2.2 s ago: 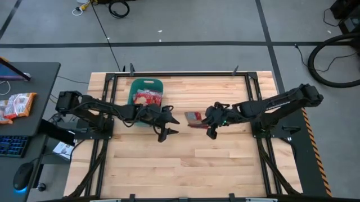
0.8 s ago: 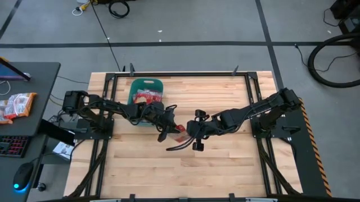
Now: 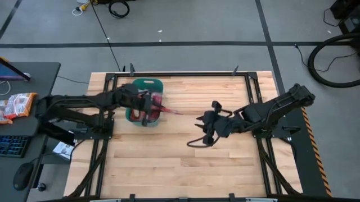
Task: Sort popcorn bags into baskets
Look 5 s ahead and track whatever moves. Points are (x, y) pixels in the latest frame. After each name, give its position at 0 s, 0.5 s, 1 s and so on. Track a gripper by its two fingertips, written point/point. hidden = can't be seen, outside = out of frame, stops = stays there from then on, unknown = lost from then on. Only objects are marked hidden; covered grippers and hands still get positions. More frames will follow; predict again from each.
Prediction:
red popcorn bag: (166, 109) (150, 104) (148, 104) (145, 102) (143, 104) (142, 102) (143, 101) (144, 103) stops
robot's left gripper: (167, 110)/(167, 111) (150, 94)/(150, 96) (149, 90)/(149, 92) (145, 94)/(145, 96) (140, 102)/(140, 104) (140, 101)/(138, 108) (140, 93)/(140, 101) (147, 101)/(146, 107) (144, 102)/(141, 107) (147, 106)/(146, 112) (140, 110)/(140, 116)
robot's right gripper: (195, 124)/(197, 119) (191, 135)/(192, 129) (191, 136)/(192, 130) (191, 136)/(192, 130) (190, 136)/(191, 130) (190, 135)/(191, 130) (189, 135)/(190, 130) (187, 135)/(189, 130) (187, 135)/(188, 130) (188, 135)/(189, 130) (193, 132)/(194, 127)

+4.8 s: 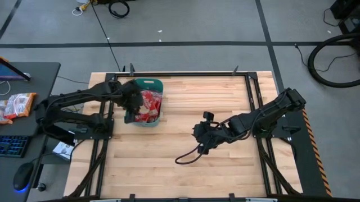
robot's left gripper: (140, 109)/(140, 115) (145, 108)/(145, 114) (146, 103)/(145, 109) (140, 101)/(139, 107) (135, 100)/(135, 106) (133, 105)/(133, 108) (135, 115)/(135, 116) stops
robot's right gripper: (191, 135)/(192, 129) (194, 130)/(195, 126) (202, 123)/(202, 120) (213, 114)/(213, 111) (219, 109)/(219, 106) (221, 104)/(222, 101) stops

